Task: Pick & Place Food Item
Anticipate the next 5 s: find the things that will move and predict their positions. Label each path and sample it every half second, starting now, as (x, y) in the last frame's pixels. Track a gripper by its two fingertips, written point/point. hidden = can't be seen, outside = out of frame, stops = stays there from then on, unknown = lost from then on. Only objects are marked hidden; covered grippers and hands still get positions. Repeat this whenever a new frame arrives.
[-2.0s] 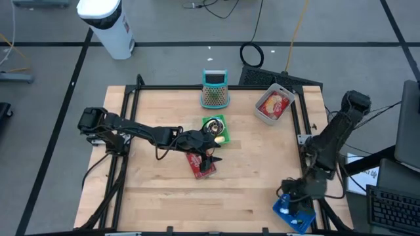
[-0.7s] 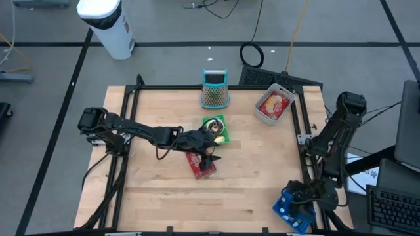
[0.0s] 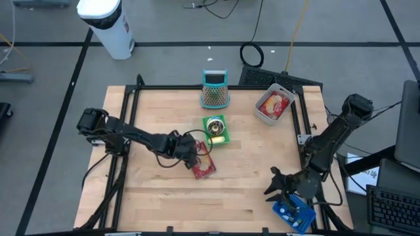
red food packet: (201, 161) (202, 162) (203, 163) (203, 164) (203, 164) (198, 162) (207, 174) (207, 176) (206, 176) (205, 178) (213, 179)
robot's left gripper: (188, 144)/(194, 153) (185, 142)/(190, 150) (186, 146)/(191, 154) (186, 152)/(191, 159) (187, 157)/(187, 158) (192, 161)/(192, 161) (199, 171)/(199, 171) (201, 173)/(201, 173) (201, 174)/(201, 174) (202, 174)/(202, 174) (197, 149)/(197, 154)
robot's right gripper: (266, 201)/(264, 195) (263, 200)/(261, 195) (263, 200)/(261, 195) (263, 200)/(261, 195) (261, 198)/(260, 193) (251, 183)/(250, 178) (235, 174)/(234, 167) (216, 172)/(212, 160) (209, 177)/(205, 167) (210, 178)/(210, 178) (212, 177)/(212, 177)

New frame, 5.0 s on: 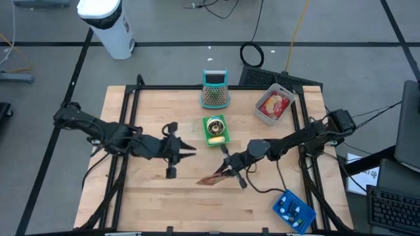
red food packet: (213, 179) (239, 137) (262, 105) (268, 98) (267, 100) (267, 100) (271, 99) (272, 99) (272, 99) (272, 101) (274, 103)
robot's left gripper: (197, 149)/(197, 154) (179, 135)/(180, 138) (174, 131)/(174, 135) stops
robot's right gripper: (212, 177)/(212, 177) (238, 133)/(238, 133) (269, 96)/(269, 96) (271, 92)/(271, 92) (270, 95)/(270, 95) (271, 96)/(271, 96) (279, 93)/(279, 93) (278, 95)/(278, 95) (277, 96)/(279, 95) (276, 92)/(284, 89) (266, 98)/(271, 93)

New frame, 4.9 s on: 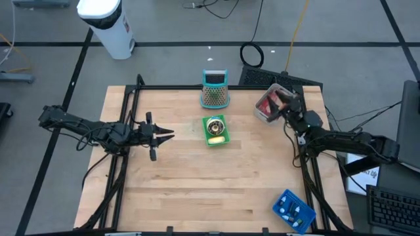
robot's left gripper: (174, 131)/(175, 135) (174, 131)/(175, 135) (173, 131)/(173, 135) (164, 128)/(164, 131) stops
robot's right gripper: (268, 95)/(275, 90) (261, 103)/(265, 99) (255, 122)/(256, 115) (259, 126)/(259, 118) (263, 119)/(266, 112) (261, 128)/(263, 120) (264, 134)/(265, 125) stops

